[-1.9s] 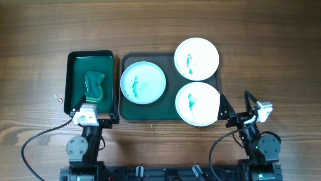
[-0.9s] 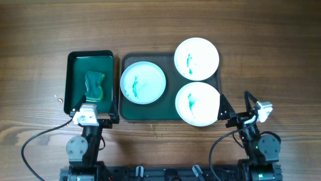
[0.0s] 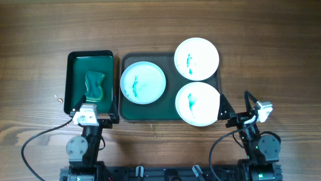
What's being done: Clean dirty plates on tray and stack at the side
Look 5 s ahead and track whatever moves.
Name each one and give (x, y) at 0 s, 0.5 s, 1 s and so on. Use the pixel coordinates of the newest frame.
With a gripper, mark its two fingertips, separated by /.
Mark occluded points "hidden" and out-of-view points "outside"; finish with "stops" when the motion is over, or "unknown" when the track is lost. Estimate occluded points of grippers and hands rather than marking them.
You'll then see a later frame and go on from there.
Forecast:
robot's left gripper: (86, 96)/(113, 97) (86, 96)/(113, 97) (92, 95)/(117, 98) (87, 93)/(114, 95) (82, 80)/(111, 79) (89, 77)/(112, 73) (77, 83)/(101, 74) (78, 85)/(102, 75) (77, 88)/(103, 77) (70, 88)/(96, 77) (82, 90)/(97, 84)
robot's right gripper: (222, 95)/(245, 92) (226, 93)/(248, 92) (225, 93)/(248, 91) (219, 91)/(243, 86) (217, 72)/(242, 71) (188, 70)/(201, 70) (165, 81)/(171, 81) (162, 82)/(165, 82) stops

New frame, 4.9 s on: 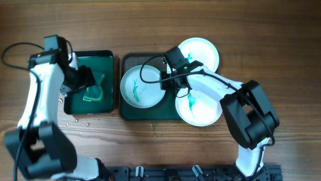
green sponge: (94, 86) (94, 87) (94, 83) (94, 80) (137, 81) (141, 90) (146, 89) (149, 88) (139, 92) (129, 84) (119, 75)
light blue plate: (143, 86) (143, 87) (143, 87) (143, 87) (145, 88) (145, 88) (146, 87) (146, 87) (145, 90) (148, 87) (151, 85)
robot's left gripper: (78, 90)/(95, 84) (89, 85)/(95, 83) (95, 87)/(97, 86) (95, 78)/(95, 78) (135, 78)/(135, 78) (142, 87)/(142, 87) (134, 97)/(134, 97) (157, 81)/(157, 81) (138, 90)/(138, 90) (139, 84)/(139, 84) (123, 74)/(123, 74)

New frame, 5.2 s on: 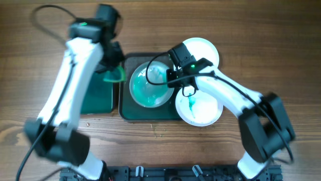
green sponge: (114, 72) (98, 68) stops
light blue plate: (152, 84) (159, 57) (162, 54) (165, 51) (165, 53) (161, 58) (165, 59) (190, 64) (226, 71) (247, 76) (247, 76)
robot's left gripper: (110, 65)/(110, 65) (93, 62)/(93, 62) stops
robot's right gripper: (174, 78)/(174, 78) (181, 60)/(181, 60) (179, 52)/(180, 52) (180, 52)/(180, 52) (178, 53)/(179, 52) (174, 51)/(174, 51) (175, 64)/(175, 64) (254, 58)/(255, 59) (268, 84)/(268, 85) (258, 85)/(267, 94) (232, 99)/(240, 105)

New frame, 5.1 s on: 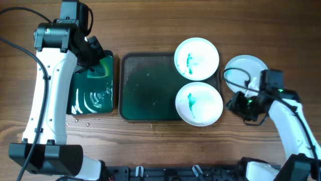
green sponge: (99, 68) (99, 68) (99, 68) (100, 68) (104, 69) (119, 78) (134, 86) (143, 92) (144, 92) (145, 92) (147, 92)
white plate: (199, 104) (198, 104) (189, 103) (161, 98) (152, 94) (151, 91) (150, 89) stops
robot's left gripper: (94, 61)/(94, 61) (94, 61)/(94, 61) (94, 61)/(94, 61) (94, 61)/(94, 61) (101, 62)/(101, 62) (111, 63)/(111, 63) (139, 74)/(139, 74) (144, 87)/(144, 87) (146, 86)/(146, 86) (153, 87)/(153, 87) (141, 88)/(141, 88)
robot's right gripper: (225, 106)/(233, 110) (221, 110)/(226, 113) (216, 112)/(216, 112) (179, 98)/(179, 98) (173, 92)/(181, 93) (170, 83)/(170, 83) stops

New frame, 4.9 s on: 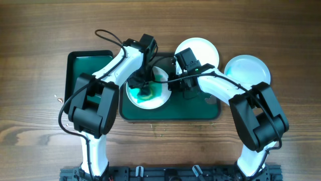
green sponge: (144, 92) (158, 92) (142, 89) (123, 86) (101, 78) (102, 77) (102, 77) (103, 76) (105, 76) (107, 75) (108, 75)
white plate: (148, 87) (150, 88) (149, 86) (154, 88) (162, 86) (164, 80) (166, 74) (178, 71) (205, 72) (232, 74) (248, 75)
robot's left gripper: (142, 88)/(142, 88) (162, 87)/(162, 87) (139, 85)/(139, 85) (120, 77)/(120, 77) (97, 72)/(97, 72) (97, 71)/(97, 71) (97, 71)/(97, 71) (97, 71)/(97, 71) (101, 70)/(101, 70) (104, 69)/(104, 69) (104, 69)/(104, 69)
robot's right gripper: (170, 85)/(170, 85) (171, 85)/(171, 85) (171, 85)/(171, 85) (173, 87)/(173, 87) (185, 74)/(185, 74) (189, 67)/(189, 67) (189, 67)/(189, 67) (181, 76)/(181, 76) (235, 66)/(235, 66) (277, 82)/(278, 83) (248, 69)/(256, 75)

